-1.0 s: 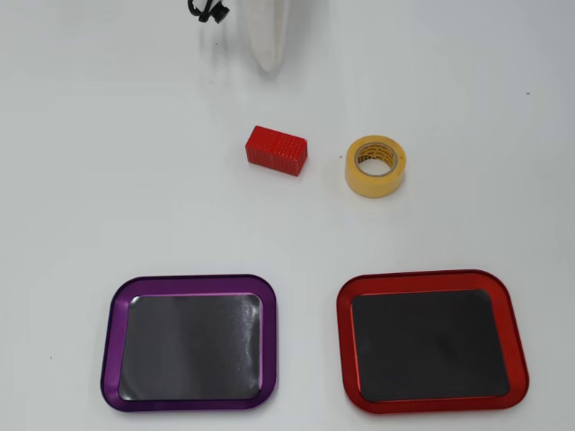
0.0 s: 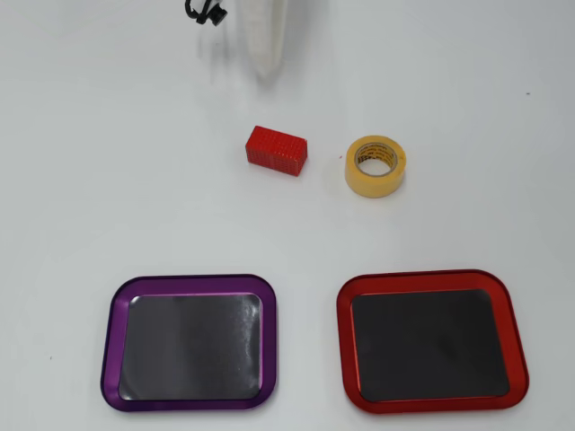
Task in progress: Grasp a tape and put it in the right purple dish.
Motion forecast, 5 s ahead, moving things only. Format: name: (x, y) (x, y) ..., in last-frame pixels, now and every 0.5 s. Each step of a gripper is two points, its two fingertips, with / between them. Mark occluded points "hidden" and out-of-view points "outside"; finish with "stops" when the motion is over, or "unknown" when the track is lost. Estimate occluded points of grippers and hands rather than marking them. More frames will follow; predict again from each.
yellow tape roll: (376, 166) (376, 166) (376, 166) (376, 166) (376, 166) (374, 131) (373, 73) (356, 56) (279, 202) (212, 292) (193, 339)
white robot gripper: (265, 75)/(274, 69) (307, 102)/(305, 85) (349, 129)/(336, 101) (374, 148)/(354, 115) (374, 158)/(355, 125) (373, 126)/(358, 101) (371, 67)/(362, 54) (354, 49)/(351, 45) (278, 198)/(278, 187) (211, 288)/(215, 273) (178, 249)/(190, 220)

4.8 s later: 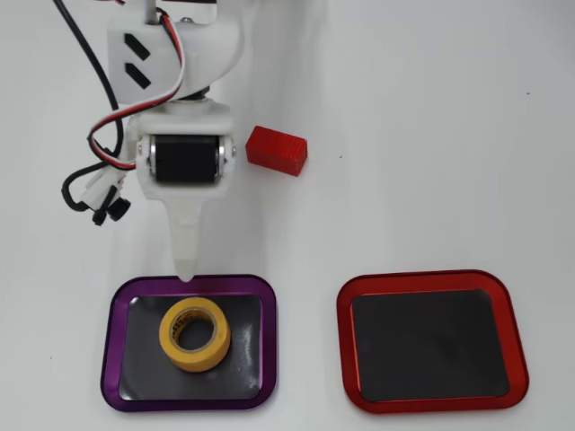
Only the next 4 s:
yellow tape roll: (195, 334) (190, 347) stops
white robot gripper: (185, 280)/(194, 254) (167, 201)/(185, 170) outside outside outside (256, 70)/(265, 65) stops

